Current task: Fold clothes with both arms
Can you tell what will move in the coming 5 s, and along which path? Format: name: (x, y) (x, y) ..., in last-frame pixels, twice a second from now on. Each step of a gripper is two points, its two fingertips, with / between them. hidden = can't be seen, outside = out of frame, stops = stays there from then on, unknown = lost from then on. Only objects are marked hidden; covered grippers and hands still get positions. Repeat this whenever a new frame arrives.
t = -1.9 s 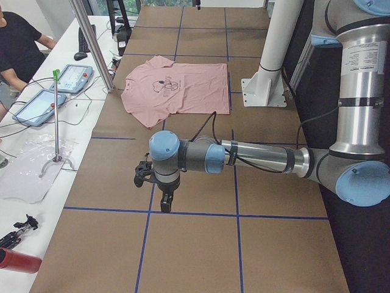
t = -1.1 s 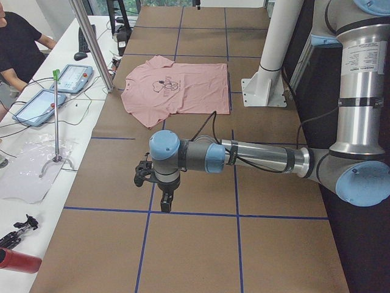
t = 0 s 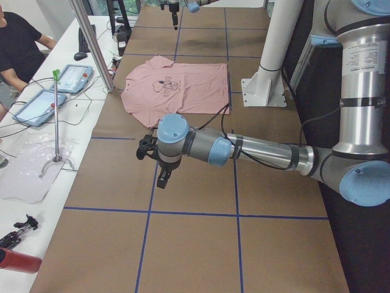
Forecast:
robot's right gripper: (177, 31)/(175, 27) (163, 44)/(164, 40) (161, 51)/(161, 46) (158, 56)/(159, 52) (157, 58)/(158, 54) (157, 58)/(158, 55) (157, 58)/(158, 55) (156, 56)/(156, 56) (154, 65)/(154, 65) (156, 73)/(156, 73) (152, 74)/(152, 73)

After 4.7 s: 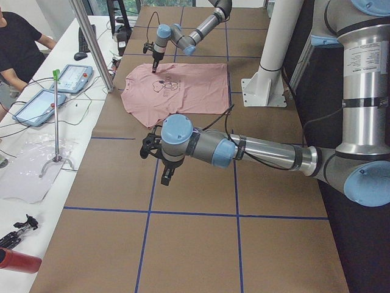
robot's left gripper: (167, 180)/(175, 160) (166, 180)/(174, 159) (157, 157)/(161, 139) (155, 129)/(157, 115) (151, 126)/(153, 115) (150, 129)/(152, 120) (149, 131)/(151, 123) (149, 124)/(149, 124) (155, 104)/(155, 103) (154, 95)/(154, 94) (152, 95)/(152, 95)
robot's right gripper: (154, 73)/(154, 73) (151, 74)/(152, 74) (151, 73)/(152, 69) (161, 62)/(163, 57) (170, 55)/(171, 50) stops

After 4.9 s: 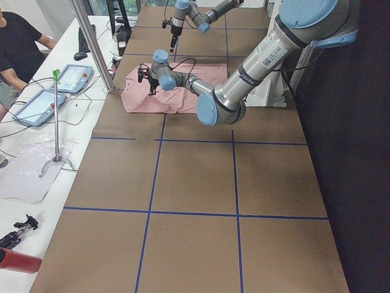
robot's left gripper: (151, 95)/(151, 95) (154, 96)/(154, 90) (163, 97)/(163, 86) (168, 100)/(168, 90) (169, 100)/(168, 89) (169, 100)/(168, 89) (170, 100)/(168, 89) (170, 99)/(169, 88) (192, 99)/(188, 89) (219, 107)/(214, 98) (227, 115)/(221, 107)
robot's right gripper: (171, 53)/(173, 48) (171, 53)/(173, 48) (189, 58)/(192, 55) (212, 62)/(217, 58) (218, 65)/(223, 62) (220, 67)/(225, 64) (222, 68)/(226, 64) (224, 66)/(224, 66) (226, 65)/(226, 65) stops

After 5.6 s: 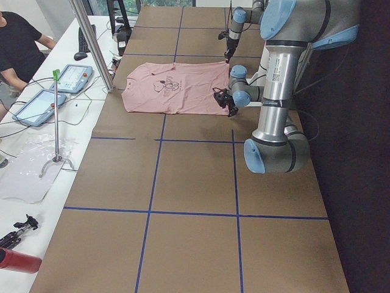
pink t-shirt: (177, 88) (177, 88) (177, 88) (177, 88) (181, 88) (185, 87) (180, 88) (174, 89) (169, 89) (166, 89) (164, 89)
robot's left gripper: (229, 116)/(224, 108) (229, 116)/(225, 110) (230, 117)/(226, 111) (229, 112)/(228, 112) (234, 102)/(234, 102) (242, 92)/(242, 92) (222, 91)/(222, 91) (192, 95)/(192, 95) (166, 100)/(166, 100) (153, 108)/(153, 108) (149, 111)/(149, 110)
robot's right gripper: (227, 64)/(227, 64) (227, 64)/(227, 64) (227, 64)/(227, 64) (227, 64)/(227, 63) (228, 61)/(228, 61) (230, 53)/(230, 53) (214, 53)/(214, 53) (189, 54)/(189, 54) (166, 55)/(166, 55) (156, 59)/(156, 59) (152, 61)/(152, 61)

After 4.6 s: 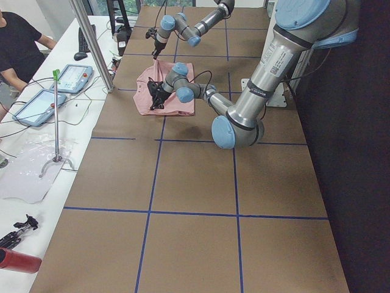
pink t-shirt: (165, 89) (164, 89) (163, 89) (162, 89) (162, 89) (162, 89) (162, 89) (162, 89) (162, 89) (165, 88) (174, 84)
robot's left gripper: (152, 110)/(152, 110) (148, 110)/(148, 110) (144, 108)/(144, 108) (142, 111)/(142, 111) (142, 112)/(142, 109) (148, 110)/(147, 107) (151, 110)/(151, 107) stops
robot's right gripper: (155, 60)/(155, 59) (152, 62)/(152, 61) (151, 61)/(151, 61) (152, 61)/(152, 61) (151, 62)/(153, 60) (155, 61)/(161, 56) (180, 61)/(186, 58) (186, 65)/(191, 63) (186, 66)/(190, 63) (188, 66)/(188, 65) (193, 61)/(193, 61)

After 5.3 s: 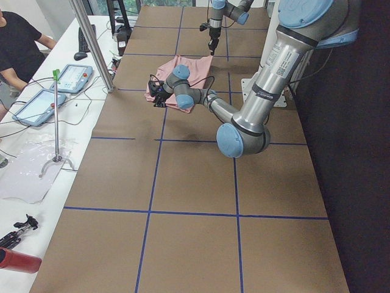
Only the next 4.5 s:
pink t-shirt: (179, 82) (195, 79) (211, 77) (218, 76) (218, 76) (218, 76) (218, 76) (213, 79) (206, 83) (200, 87)
robot's left gripper: (154, 107)/(154, 103) (165, 100)/(164, 96) (184, 96)/(182, 90) (210, 100)/(207, 94) (215, 104)/(212, 99) (213, 104)/(211, 100) (211, 103)/(210, 102) (207, 102)/(207, 102) (198, 102)/(198, 102) (162, 105)/(162, 105)
robot's right gripper: (209, 57)/(209, 57) (245, 56)/(245, 56) (255, 58)/(256, 56) (230, 61)/(233, 56) (214, 59)/(219, 55) (211, 57)/(216, 54) (210, 57)/(216, 53) (210, 57)/(216, 54) (209, 57)/(215, 53) (206, 54)/(212, 51)

